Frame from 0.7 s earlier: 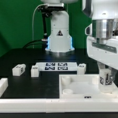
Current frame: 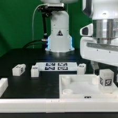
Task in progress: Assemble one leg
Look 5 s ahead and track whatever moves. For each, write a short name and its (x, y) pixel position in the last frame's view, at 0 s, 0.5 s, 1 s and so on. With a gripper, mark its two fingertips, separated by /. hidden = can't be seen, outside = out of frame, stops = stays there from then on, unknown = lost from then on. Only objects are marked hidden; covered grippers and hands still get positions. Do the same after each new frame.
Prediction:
white table leg: (106, 81) (105, 81) (105, 81) (104, 81) (105, 81) (105, 81) (106, 81) stops
white square tabletop: (87, 87) (86, 87) (85, 86) (84, 86) (85, 86) (87, 87) stops
gripper: (99, 75)/(117, 80) (96, 77)/outside (93, 79)/(114, 77) (99, 78)/(108, 77) (101, 77)/(111, 79) (103, 77)/(109, 80) (100, 76)/(112, 81) (93, 77)/(116, 80) (94, 79)/(116, 79) (94, 79)/(115, 78) (100, 79)/(109, 79)

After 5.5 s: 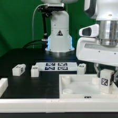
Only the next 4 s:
white table leg: (107, 81) (107, 81) (106, 81) (106, 81) (105, 81) (105, 81) (104, 81) (97, 81) (92, 81)
white square tabletop: (87, 87) (87, 86) (87, 87) (87, 87) (86, 87) (85, 86) (84, 86) (80, 85) (77, 85)
gripper: (102, 78)/(112, 80) (104, 78)/(111, 81) (97, 76)/(117, 82) (95, 77)/(117, 79) (94, 78)/(113, 77) (99, 78)/(108, 78) (98, 78)/(109, 79) (89, 76)/(98, 79) (85, 74)/(100, 81)

